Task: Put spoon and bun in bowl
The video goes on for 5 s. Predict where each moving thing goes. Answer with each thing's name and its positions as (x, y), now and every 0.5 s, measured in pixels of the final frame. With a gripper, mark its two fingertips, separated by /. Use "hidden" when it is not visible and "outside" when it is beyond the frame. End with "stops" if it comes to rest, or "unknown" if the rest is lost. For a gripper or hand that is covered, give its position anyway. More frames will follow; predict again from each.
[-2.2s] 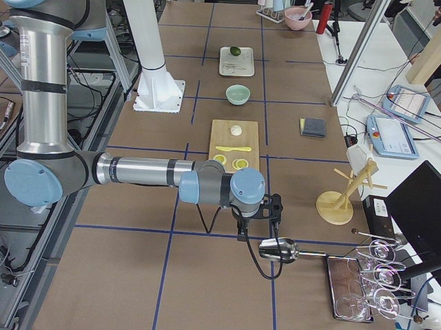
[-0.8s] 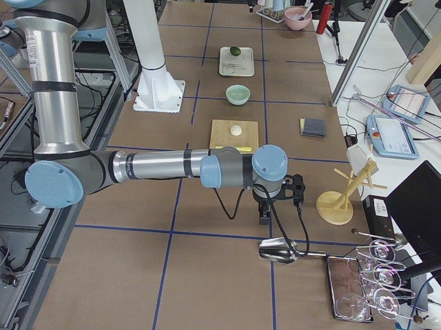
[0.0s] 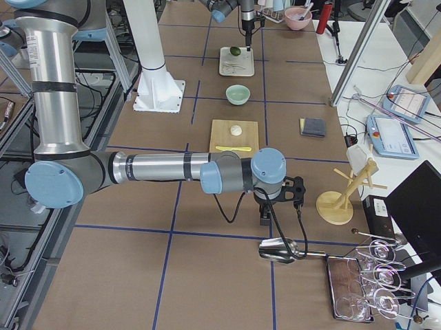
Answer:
robot's left gripper: (249, 45)/(248, 51) (243, 56)/(241, 64) (242, 60)/(239, 67) (241, 61)/(239, 68) (240, 62)/(238, 69) (239, 63)/(237, 69) (238, 65)/(237, 69) (237, 66)/(236, 68) (236, 62)/(236, 64) (240, 60)/(240, 61) (245, 61)/(246, 62)
robot's right gripper: (266, 194)/(265, 218) (269, 188)/(269, 212) (273, 180)/(274, 204) (276, 158)/(276, 180) (273, 147)/(273, 167) (274, 144)/(274, 164) (274, 143)/(274, 163) (274, 143)/(274, 163) (272, 132)/(271, 151) (255, 118)/(253, 133) (242, 118)/(240, 132)

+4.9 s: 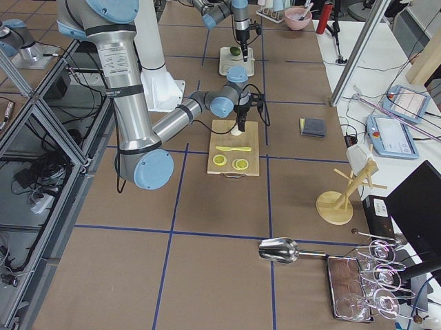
white bun: (236, 130) (236, 130) (237, 130) (237, 130) (242, 124) (244, 121) (245, 119) (246, 117) (245, 103) (243, 90) (240, 89)
white spoon: (234, 66) (239, 67) (244, 68) (249, 69) (251, 77) hidden hidden hidden (246, 92) stops
robot's left gripper: (245, 61)/(245, 62) (248, 63)/(248, 64) (250, 67)/(250, 68) (249, 71)/(250, 72) (251, 81)/(252, 81) (251, 87)/(252, 88) (245, 90)/(246, 91) (242, 86)/(244, 88) (245, 71)/(247, 77) (254, 52)/(255, 60) (267, 31)/(266, 40)
robot's right gripper: (244, 117)/(243, 131) (236, 123)/(234, 136) (233, 127)/(232, 139) (234, 129)/(234, 133) (238, 123)/(238, 125) (241, 120)/(241, 121) (242, 118)/(242, 119) (242, 116)/(242, 118) (241, 104)/(241, 105) (240, 89)/(240, 91) (239, 84)/(239, 86)

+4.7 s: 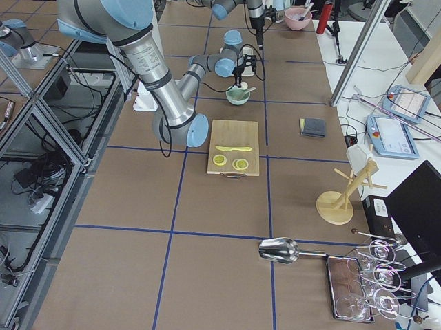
white bun: (243, 86) (238, 92) (235, 96) stops
robot's left gripper: (261, 42)/(260, 51) (273, 22)/(272, 31) (278, 5)/(276, 15) outside/(271, 6) outside outside outside stops
robot's right gripper: (239, 86)/(239, 88) (238, 79)/(238, 87) (241, 71)/(240, 84) (257, 87)/(257, 99) (270, 115)/(274, 129) (266, 152)/(272, 171) (259, 172)/(266, 194) (257, 192)/(263, 215) (255, 199)/(258, 223) (253, 200)/(255, 224) (253, 201)/(254, 225)

